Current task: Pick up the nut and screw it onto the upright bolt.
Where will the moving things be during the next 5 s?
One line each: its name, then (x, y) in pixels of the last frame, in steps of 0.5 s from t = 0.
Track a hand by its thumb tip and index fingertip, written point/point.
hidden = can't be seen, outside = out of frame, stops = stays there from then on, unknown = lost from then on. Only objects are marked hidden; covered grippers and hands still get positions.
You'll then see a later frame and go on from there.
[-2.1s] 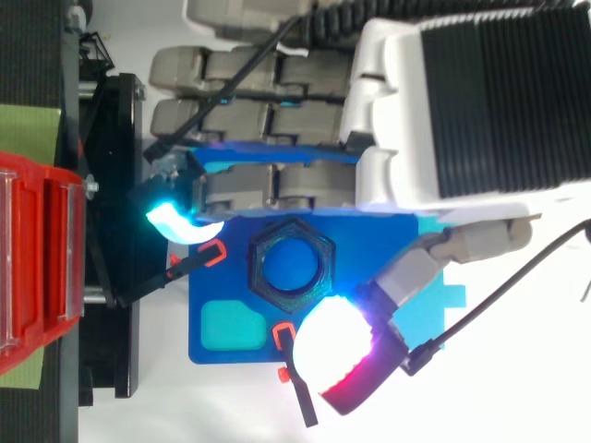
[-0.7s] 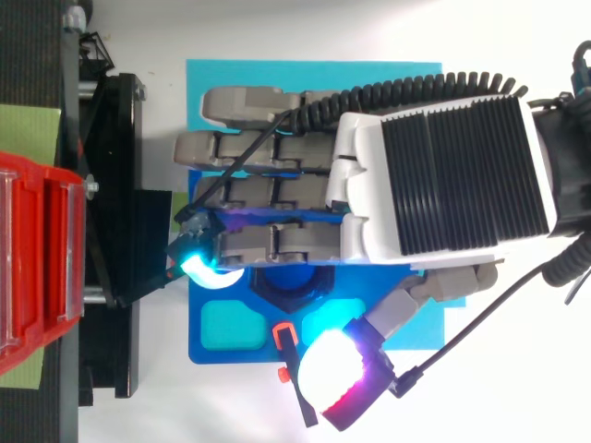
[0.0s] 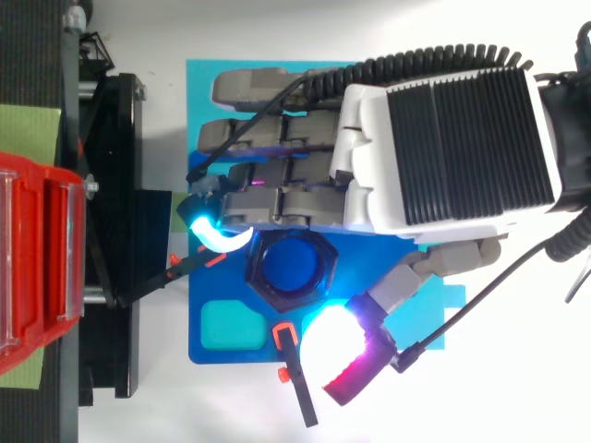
five-fingered robot hand: (320, 360)/(216, 234) (322, 342)/(234, 212) (320, 350)/(222, 221) (318, 369)/(187, 244) (324, 388)/(197, 269) (325, 378)/(202, 262) (331, 361)/(212, 251) (335, 345)/(227, 240) (336, 327)/(250, 222) (339, 312)/(278, 201) (332, 315)/(235, 187)

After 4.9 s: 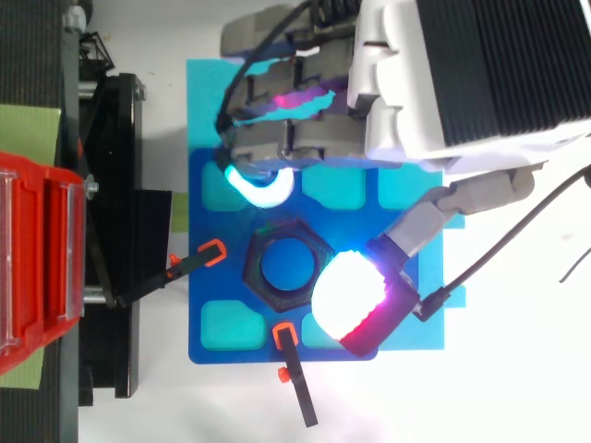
five-fingered robot hand: (333, 310)/(257, 190) (325, 347)/(188, 209) (322, 382)/(187, 255) (323, 378)/(197, 260) (324, 369)/(206, 256) (329, 361)/(216, 250) (332, 345)/(242, 222) (335, 323)/(281, 214) (334, 318)/(271, 203) (330, 367)/(206, 245) (323, 411)/(187, 295)

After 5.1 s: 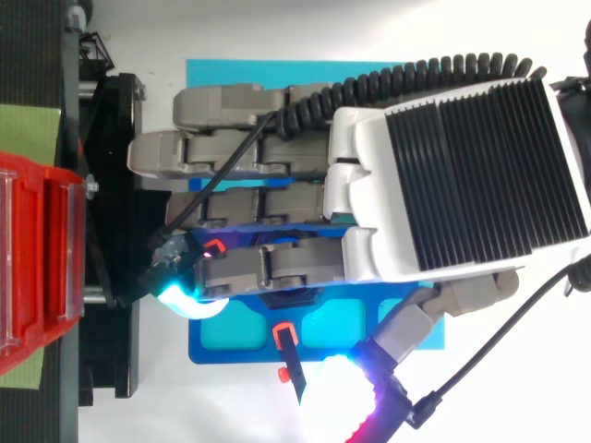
five-fingered robot hand: (321, 416)/(187, 301) (326, 406)/(205, 293) (329, 395)/(221, 280) (332, 371)/(239, 253) (334, 358)/(280, 232) (328, 364)/(290, 245) (327, 385)/(256, 267) (325, 405)/(222, 290) (325, 422)/(197, 309) (331, 422)/(206, 312) (334, 414)/(212, 302)

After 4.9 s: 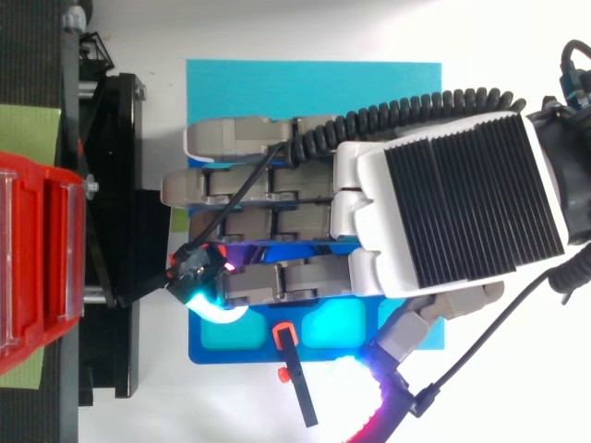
five-fingered robot hand: (332, 416)/(211, 306) (340, 406)/(216, 283) (346, 394)/(210, 272) (351, 396)/(207, 292) (355, 395)/(209, 303) (356, 384)/(214, 295) (359, 370)/(219, 285) (363, 353)/(225, 269) (364, 328)/(239, 237) (369, 301)/(291, 214) (371, 334)/(271, 222)

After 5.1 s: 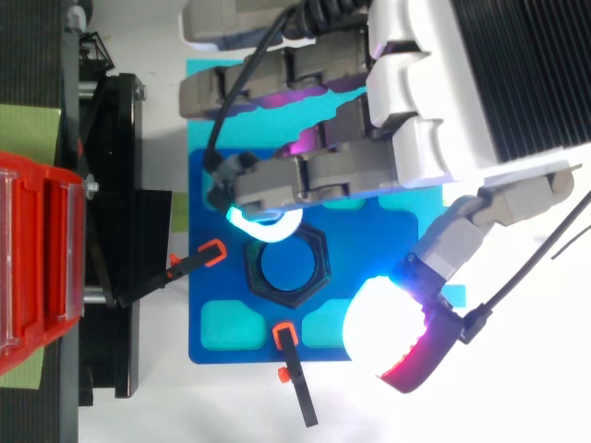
five-fingered robot hand: (371, 343)/(262, 225) (356, 402)/(176, 278) (348, 426)/(180, 307) (340, 415)/(184, 304) (327, 396)/(187, 293) (326, 382)/(192, 281) (330, 366)/(198, 263) (334, 353)/(211, 248) (339, 344)/(228, 238) (344, 335)/(246, 227) (348, 309)/(289, 210)

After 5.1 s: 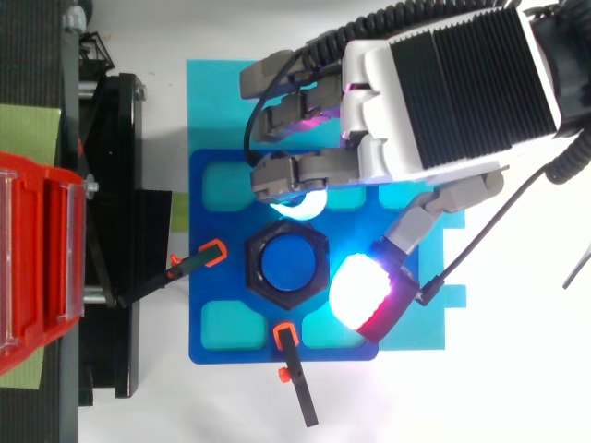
five-fingered robot hand: (349, 303)/(299, 206) (356, 294)/(302, 196) (375, 280)/(264, 171) (369, 291)/(214, 186) (353, 357)/(216, 266) (350, 376)/(215, 285) (349, 370)/(217, 280) (349, 358)/(222, 264) (349, 346)/(234, 244) (351, 327)/(264, 215) (352, 321)/(286, 212)

